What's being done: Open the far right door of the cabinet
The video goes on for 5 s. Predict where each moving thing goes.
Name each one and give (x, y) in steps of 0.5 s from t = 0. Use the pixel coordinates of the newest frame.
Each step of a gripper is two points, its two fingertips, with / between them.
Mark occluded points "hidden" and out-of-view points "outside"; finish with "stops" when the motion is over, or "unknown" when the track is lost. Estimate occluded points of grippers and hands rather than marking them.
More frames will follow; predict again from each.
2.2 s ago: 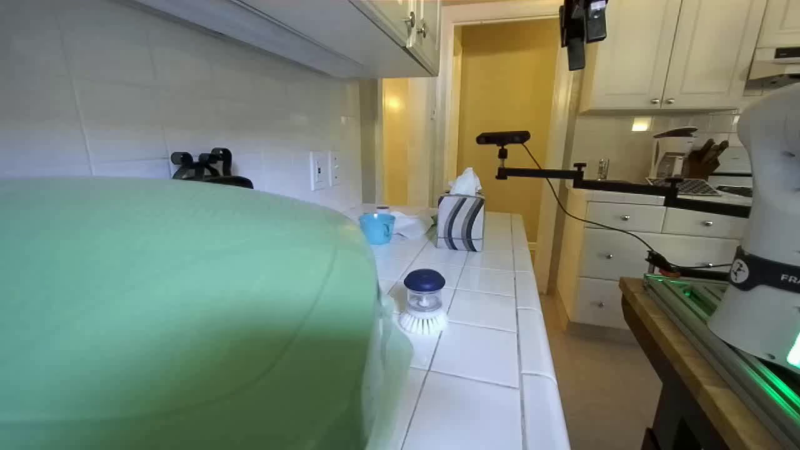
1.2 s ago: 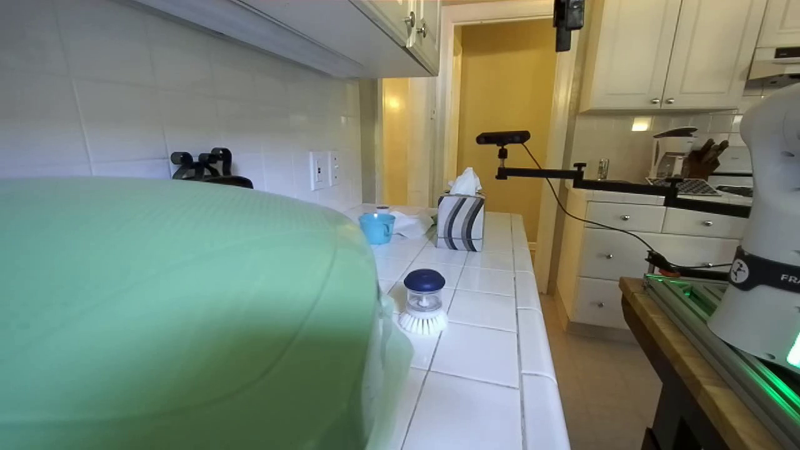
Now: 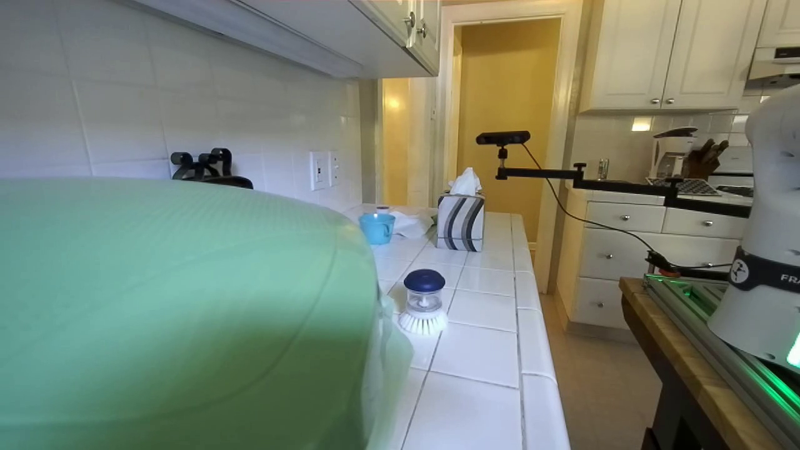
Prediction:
gripper: outside outside outside outside outside outside outside (487, 6)/(459, 3) (481, 17)/(453, 14) (467, 24)/(439, 20) (458, 25)/(430, 20)

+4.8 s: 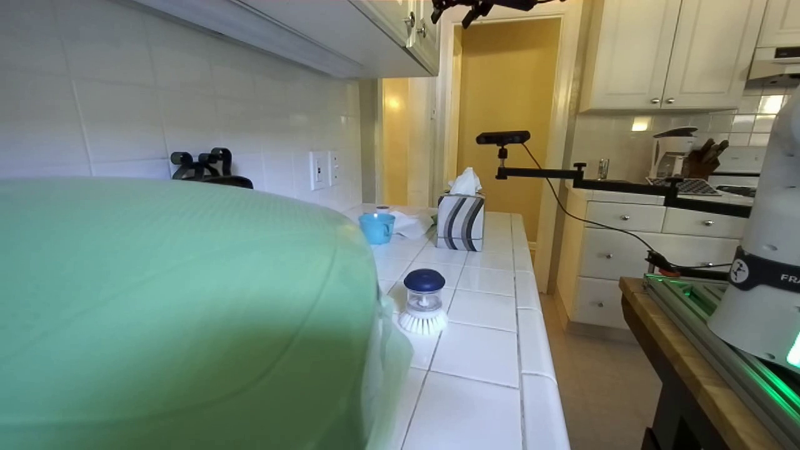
white cabinet door: (428, 34) (428, 34) (428, 34) (428, 34) (428, 34) (438, 31) (452, 30) (465, 31) stops
gripper: (463, 24)/(435, 20) (451, 27)/(422, 21) (445, 30)/(422, 26) (432, 29)/(422, 26) (430, 28)/(424, 26) (447, 27)/(442, 26) (479, 28)/(476, 27) (502, 30)/(500, 30) (509, 28)/(507, 28) (537, 23)/(535, 23) (523, 7)/(521, 6)

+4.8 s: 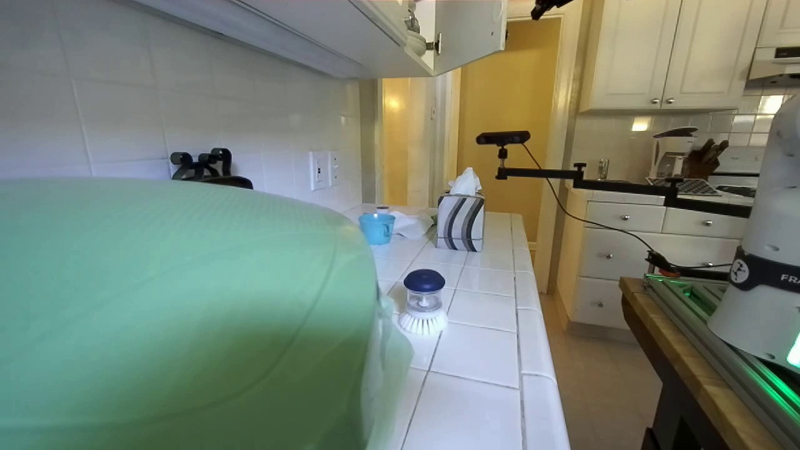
white cabinet door: (470, 31) (470, 31) (470, 31) (470, 31) (471, 31) (475, 32) (480, 33) (490, 34) stops
gripper: (535, 16)/(533, 16) (512, 5)/(503, 3) (517, 18)/(493, 14) (512, 17)/(485, 13) (533, 5)/(503, 9) (537, 11)/(507, 17) (552, 11)/(521, 20) (571, 12)/(539, 23) (544, 10)/(512, 16) (509, 10)/(481, 3) (501, 12)/outside

